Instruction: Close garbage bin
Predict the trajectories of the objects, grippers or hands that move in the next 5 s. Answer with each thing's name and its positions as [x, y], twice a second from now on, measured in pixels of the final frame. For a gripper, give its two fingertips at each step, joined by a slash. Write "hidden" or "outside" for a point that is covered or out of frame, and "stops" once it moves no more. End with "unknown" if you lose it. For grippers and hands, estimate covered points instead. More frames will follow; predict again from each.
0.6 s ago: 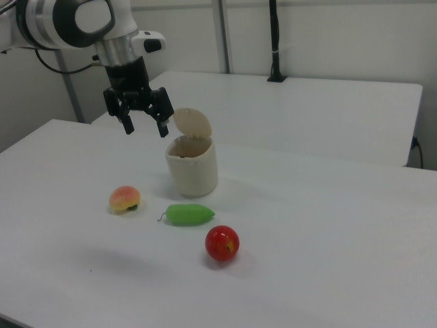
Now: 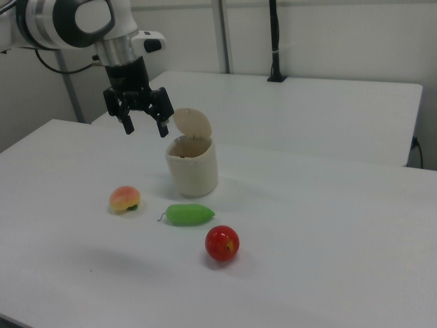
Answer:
black robot gripper: [130, 133]/[164, 136] [131, 133]/[165, 137] [134, 135]/[164, 138] [141, 138]/[158, 139] [149, 141]/[154, 139] [170, 123]/[174, 121] [185, 108]/[188, 106] [185, 102]/[188, 100] [186, 99]/[188, 97] [188, 109]/[191, 107] [190, 119]/[194, 117]

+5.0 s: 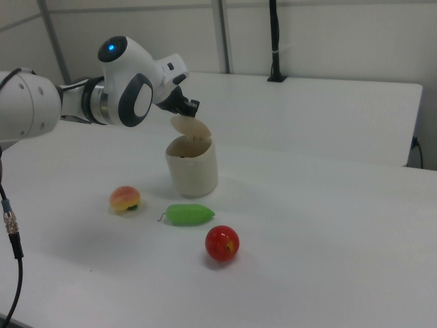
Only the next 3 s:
cream garbage bin lid: [190, 127] [190, 135] [189, 143] [189, 147] stops
black robot gripper: [190, 118]/[194, 116] [188, 132]/[192, 130] [186, 147]/[189, 145] [184, 151]/[187, 149] [182, 145]/[185, 143] [173, 140]/[177, 138] [150, 141]/[154, 139]

